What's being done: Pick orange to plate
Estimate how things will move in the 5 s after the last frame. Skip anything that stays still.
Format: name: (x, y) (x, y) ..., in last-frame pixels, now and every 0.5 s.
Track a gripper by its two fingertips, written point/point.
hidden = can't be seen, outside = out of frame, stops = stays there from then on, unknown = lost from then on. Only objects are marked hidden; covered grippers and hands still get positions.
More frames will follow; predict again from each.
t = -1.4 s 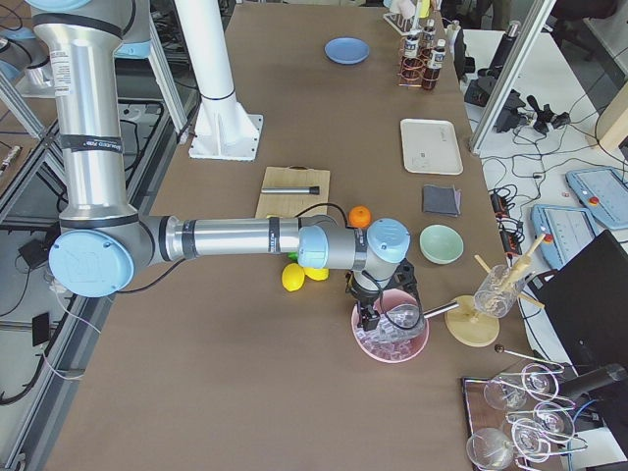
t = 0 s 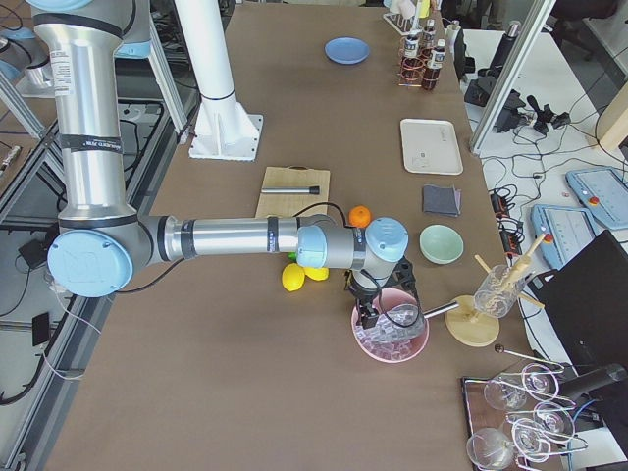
right gripper: (369, 328)/(366, 316) (369, 327)/(366, 316) (368, 327)/(365, 315) (368, 327)/(365, 315) (367, 327)/(365, 315) (367, 326)/(365, 314) (370, 317)/(367, 305) (371, 306)/(368, 295) (373, 295)/(370, 285) (375, 287)/(371, 278) (377, 280)/(373, 270)

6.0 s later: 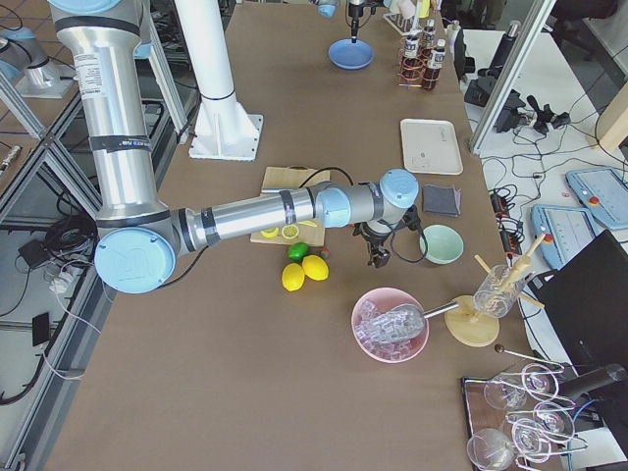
blue plate: (350, 54) (350, 68) (349, 81) (337, 108) (327, 126) (322, 132) (317, 137) stops
orange: hidden hidden (359, 217) (359, 217) (359, 217) (359, 217) (359, 217) (361, 206) (364, 192) (343, 146) (330, 141)
left gripper: (354, 43)/(354, 40) (350, 56)/(350, 53) (346, 68)/(346, 65) (333, 94)/(333, 91) (322, 111)/(322, 108) (317, 117)/(317, 114) (311, 122)/(311, 119) (316, 118)/(316, 114) (324, 109)/(324, 105) (341, 79)/(341, 74) (349, 77)/(348, 72)
right gripper: (381, 266)/(376, 257) (379, 243)/(374, 234) (377, 221)/(371, 211) (377, 222)/(371, 212) (375, 226)/(369, 215) (372, 226)/(366, 215) (368, 227)/(362, 215) (368, 215)/(362, 204) (370, 200)/(364, 189) (347, 154)/(343, 143) (333, 148)/(330, 137)

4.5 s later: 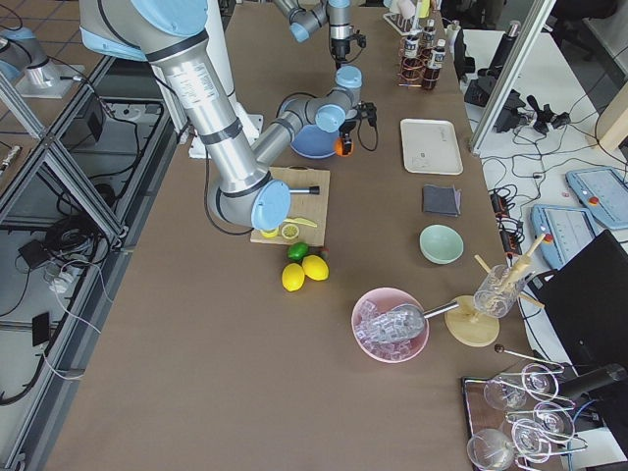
orange: (343, 146) (330, 141) (318, 136) hidden hidden hidden (316, 136) stops
left gripper: (341, 80)/(341, 75) (349, 77)/(348, 72) (357, 73)/(356, 68) (361, 59)/(360, 54) (366, 44)/(365, 40) (369, 35)/(368, 31) outside outside outside outside outside
right gripper: (347, 154)/(343, 143) (333, 148)/(330, 138) (323, 145)/(320, 134) (342, 158)/(339, 147) (362, 170)/(358, 161) (374, 207)/(370, 198) (375, 282)/(371, 272) (371, 295)/(368, 285) (367, 309)/(365, 298) (363, 315)/(361, 304) (360, 317)/(358, 306)

